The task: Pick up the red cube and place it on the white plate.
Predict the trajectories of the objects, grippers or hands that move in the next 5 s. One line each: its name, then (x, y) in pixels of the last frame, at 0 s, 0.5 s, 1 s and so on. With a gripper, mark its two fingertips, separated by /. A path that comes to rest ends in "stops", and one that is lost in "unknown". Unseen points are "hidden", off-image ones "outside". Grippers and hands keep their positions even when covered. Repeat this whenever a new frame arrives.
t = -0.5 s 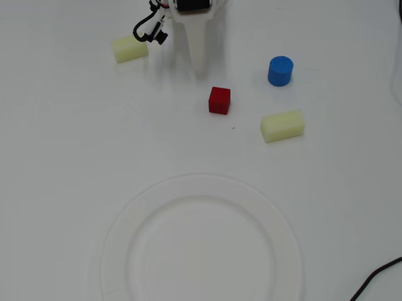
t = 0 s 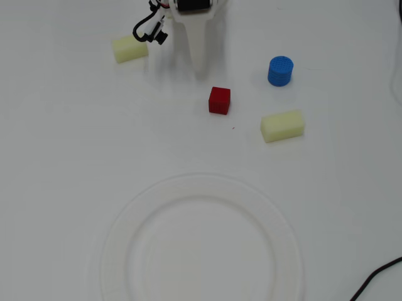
red cube: (219, 101) (219, 101) (219, 101) (218, 100) (215, 97) (208, 114) (195, 161) (195, 200) (199, 224) (201, 240) (202, 256)
white robot gripper: (199, 71)/(200, 74) (208, 84)/(208, 84) (217, 98)/(216, 95) (219, 105)/(218, 100) (215, 108)/(215, 102) (207, 129)/(210, 121) (193, 176)/(200, 166) (193, 203)/(198, 193) (194, 179)/(198, 171) (189, 130)/(195, 124) (184, 81)/(192, 77)

